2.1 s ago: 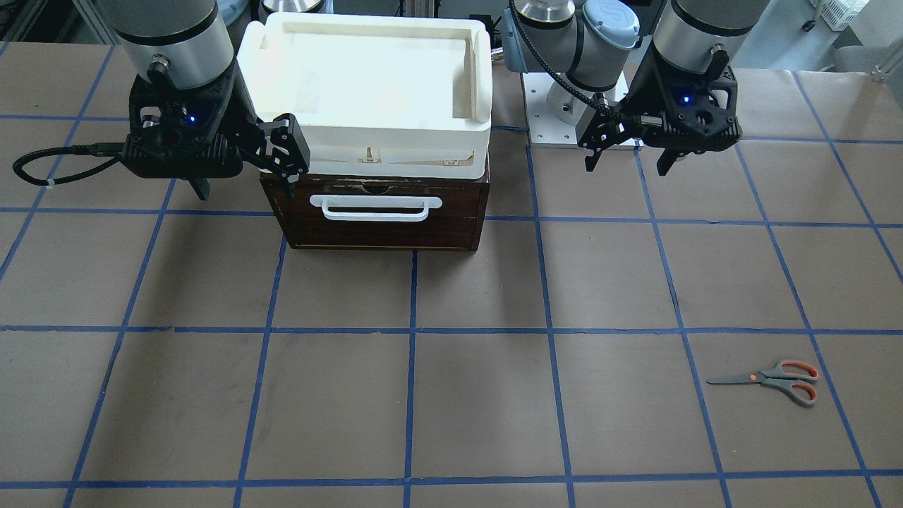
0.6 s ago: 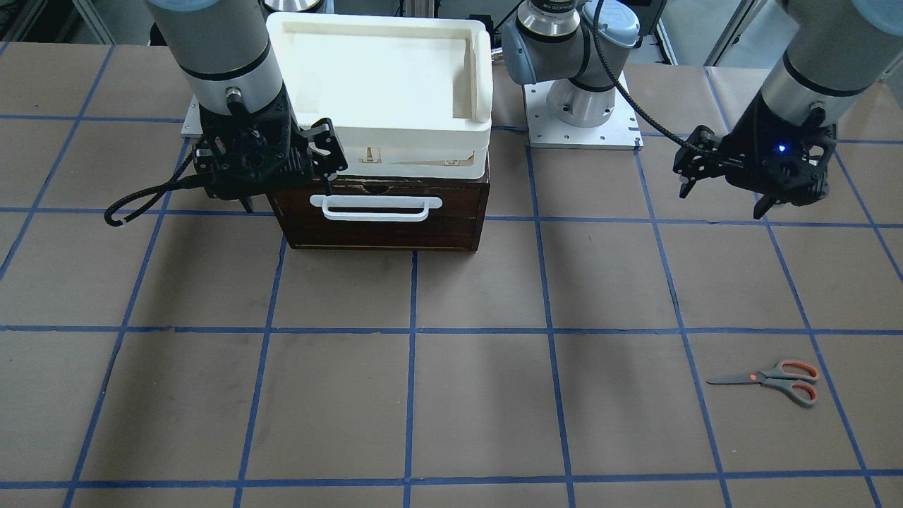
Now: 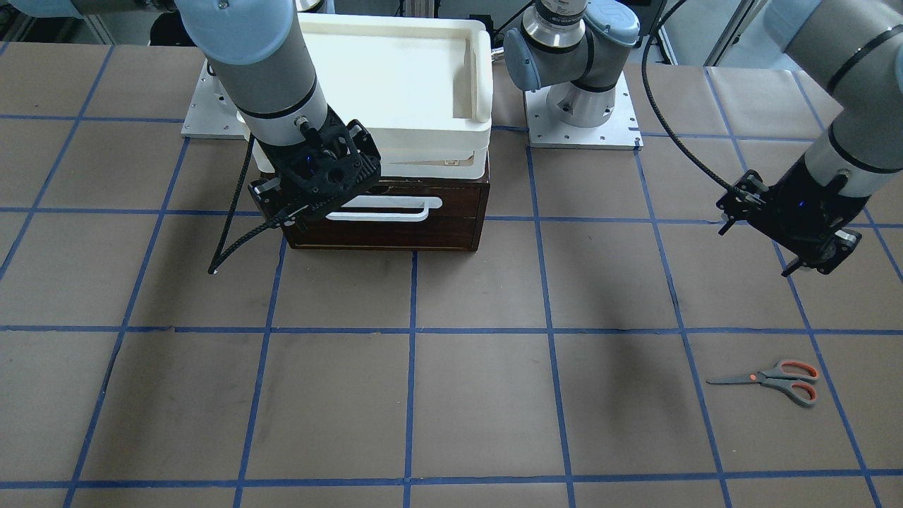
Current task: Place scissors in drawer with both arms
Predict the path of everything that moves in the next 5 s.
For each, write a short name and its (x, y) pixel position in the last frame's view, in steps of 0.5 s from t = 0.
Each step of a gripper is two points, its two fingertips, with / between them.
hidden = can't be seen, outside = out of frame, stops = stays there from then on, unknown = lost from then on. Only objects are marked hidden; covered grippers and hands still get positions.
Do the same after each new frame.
scissors with orange-grey handles: (775, 381) (775, 381) (775, 381) (775, 381) (775, 381) (775, 381) (775, 382) (776, 380) (774, 372) (769, 366) (762, 362)
robot's left gripper: (778, 273)/(722, 235) (794, 321)/(752, 274) (787, 367)/(758, 318) (777, 387)/(755, 339) (771, 398)/(751, 350) (768, 402)/(750, 356) (762, 393)/(754, 371) (767, 397)/(760, 377) (766, 393)/(758, 372) (759, 380)/(750, 357) (756, 377)/(747, 354)
robot's right gripper: (361, 187)/(305, 223) (359, 197)/(314, 243) (359, 195)/(322, 244) (364, 196)/(334, 248) (360, 197)/(342, 253) (355, 206)/(348, 264) (362, 210)/(360, 266) (368, 212)/(368, 267) (369, 208)/(369, 262) (376, 203)/(378, 256) (379, 204)/(380, 257)

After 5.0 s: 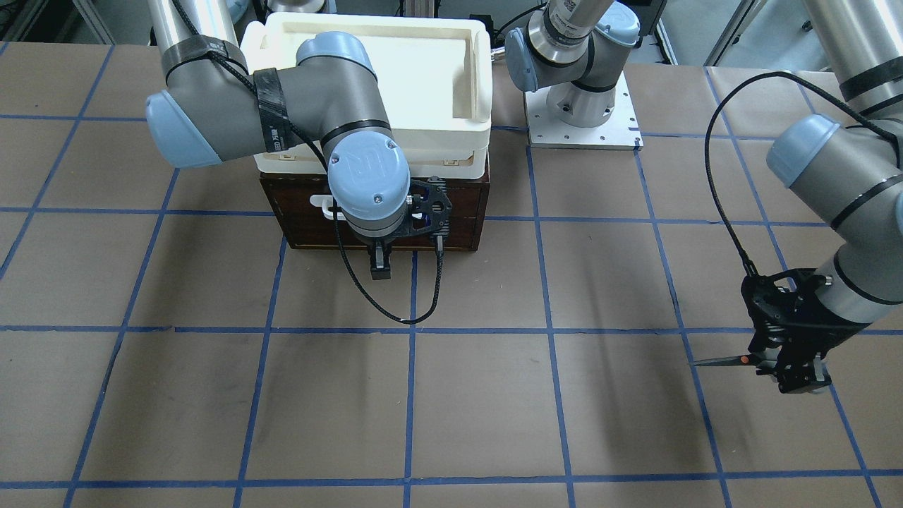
wooden drawer with white handle: (380, 198) (380, 198) (380, 198) (380, 199) (379, 201) (378, 203) (377, 208) (376, 215) (376, 221) (376, 225) (377, 230)
robot's right gripper: (379, 205)/(380, 258) (377, 206)/(379, 259) (376, 209)/(378, 261) (378, 215)/(381, 267) (380, 222)/(383, 274) (381, 236)/(384, 288) (380, 250)/(382, 303) (374, 265)/(375, 319) (377, 280)/(378, 335) (379, 288)/(380, 344) (379, 295)/(380, 350)

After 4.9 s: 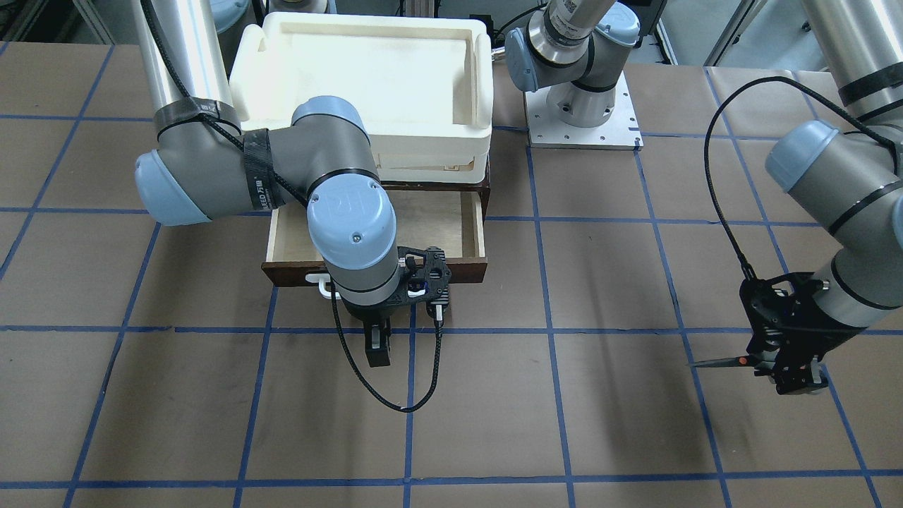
scissors with orange-grey handles: (758, 363) (757, 363) (756, 363) (755, 364) (755, 364) (754, 364) (735, 364) (691, 364) (602, 346) (524, 323) (468, 289)
wooden drawer with white handle: (377, 229) (377, 234) (377, 240) (378, 246) stops
robot's left gripper: (753, 377)/(745, 355) (753, 378)/(744, 355) (751, 378)/(743, 356) (750, 378)/(742, 356) (750, 379)/(742, 356) (750, 379)/(742, 356) (743, 379)/(734, 357) (688, 379)/(679, 356) (601, 365)/(595, 341) (508, 336)/(504, 313) (448, 300)/(446, 279)
robot's right gripper: (380, 294)/(380, 349) (379, 302)/(379, 358) (379, 311)/(379, 367) (379, 318)/(379, 374) (378, 325)/(378, 382) (376, 326)/(374, 384) (359, 297)/(350, 358) (311, 246)/(290, 308) (279, 197)/(233, 254) (273, 188)/(204, 230) (271, 182)/(191, 206)

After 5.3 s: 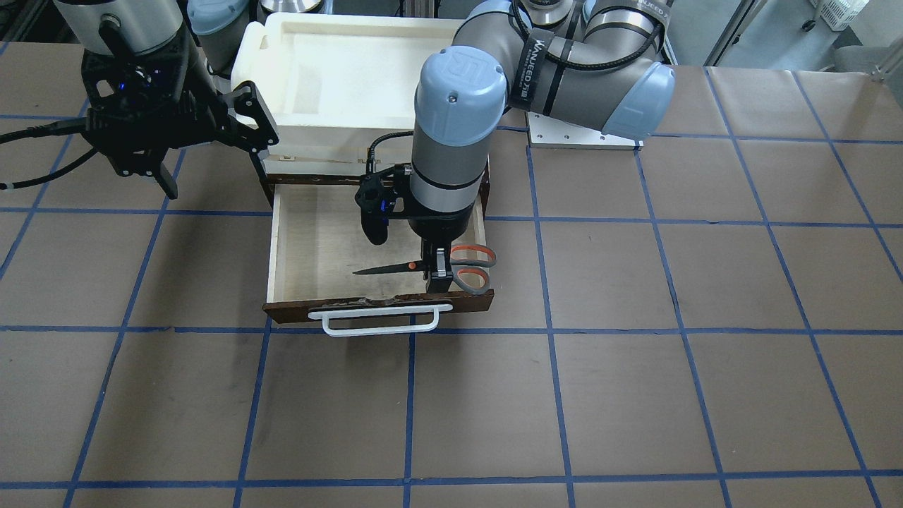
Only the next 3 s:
scissors with orange-grey handles: (433, 268) (416, 258) (404, 255) (405, 266) stops
robot's left gripper: (430, 280)/(428, 259) (406, 261)/(403, 241) (398, 258)/(395, 232) (420, 265)/(406, 228) (548, 284)/(488, 255) (657, 271)/(586, 268) (680, 231)/(610, 232)
robot's right gripper: (263, 175)/(181, 191) (252, 170)/(170, 179) (247, 171)/(165, 180) (243, 169)/(162, 177) (243, 169)/(161, 177) (242, 168)/(161, 172) (240, 164)/(158, 168)

